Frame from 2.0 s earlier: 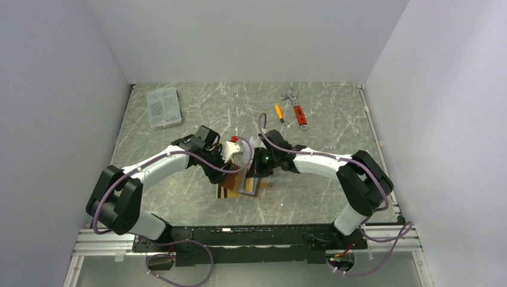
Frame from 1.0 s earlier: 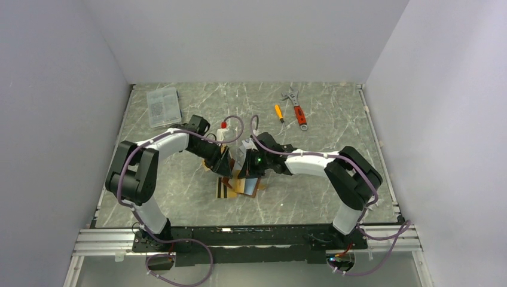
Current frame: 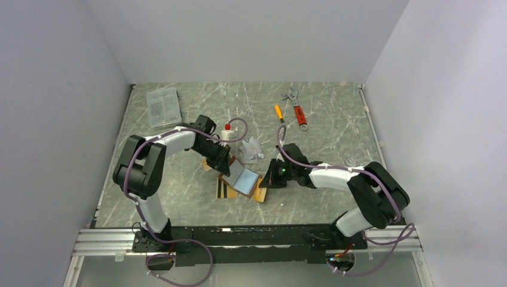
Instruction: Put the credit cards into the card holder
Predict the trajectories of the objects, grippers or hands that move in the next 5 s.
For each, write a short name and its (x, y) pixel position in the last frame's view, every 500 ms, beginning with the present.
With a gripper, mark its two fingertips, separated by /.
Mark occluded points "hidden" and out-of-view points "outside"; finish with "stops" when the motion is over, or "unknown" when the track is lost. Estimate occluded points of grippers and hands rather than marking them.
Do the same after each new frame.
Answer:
gold credit card: (260, 192) (259, 193) (258, 197) (257, 196) (256, 195) (255, 193) (251, 190) (245, 185) (244, 183) (248, 182) (252, 182)
robot's left gripper: (229, 175)/(230, 175) (230, 175)/(230, 176) (230, 176)/(230, 176) (230, 176)/(230, 176) (230, 175)/(230, 176) (230, 175)/(231, 176) (229, 174)/(232, 177) (231, 174)/(235, 176) (231, 170)/(234, 171) (232, 174)/(232, 174) (240, 177)/(240, 177)
robot's right gripper: (259, 186)/(260, 186) (258, 186)/(258, 186) (256, 191)/(256, 191) (255, 191)/(255, 191) (254, 190)/(254, 190) (252, 187)/(252, 187) (245, 181)/(246, 181) (241, 179)/(241, 179) (237, 178)/(237, 178) (244, 181)/(244, 181) (250, 175)/(251, 175)

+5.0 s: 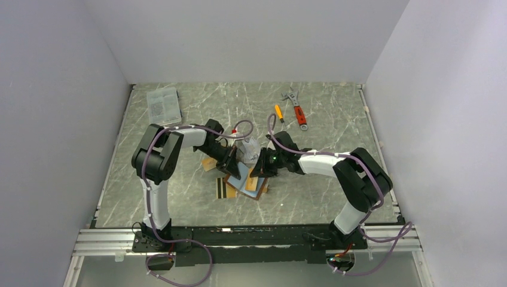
robot's right gripper: (250, 175)/(251, 175) (253, 179)/(257, 181) (255, 182)/(255, 182) (254, 183)/(254, 183) (254, 182)/(254, 182) (254, 177)/(254, 178) (255, 180)/(255, 180) (253, 183)/(253, 183) (253, 183)/(253, 183) (256, 178)/(256, 178) (266, 179)/(266, 179)

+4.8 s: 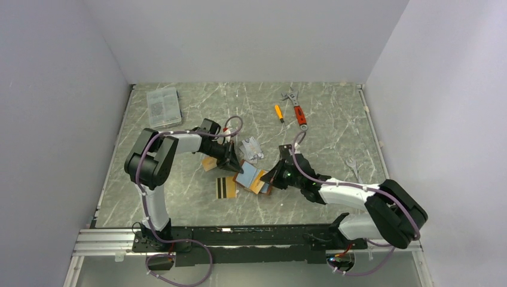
robot's left gripper: (243, 172)/(243, 172) (245, 179)/(245, 179) stops
robot's right gripper: (262, 178)/(262, 178) (267, 177)/(267, 177) (266, 181)/(266, 181) (260, 184)/(260, 184) (258, 185)/(258, 185) (258, 184)/(258, 184) (257, 182)/(258, 184) (259, 182)/(263, 184) stops

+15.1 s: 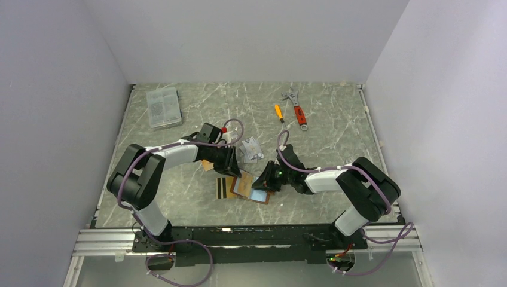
gold credit card: (245, 185) (244, 185) (244, 185) (239, 185) (238, 186) (239, 184) (238, 184) (237, 184) (233, 185) (242, 186) (246, 186)
robot's right gripper: (253, 186)/(255, 187) (247, 182)/(252, 185) (246, 183)/(252, 186) (241, 183)/(247, 186) (238, 183)/(244, 186) (243, 183)/(248, 186) (247, 185)/(248, 185) (244, 184)/(245, 184) (241, 184)/(241, 184) (248, 184)/(253, 186) (255, 184)/(261, 186)

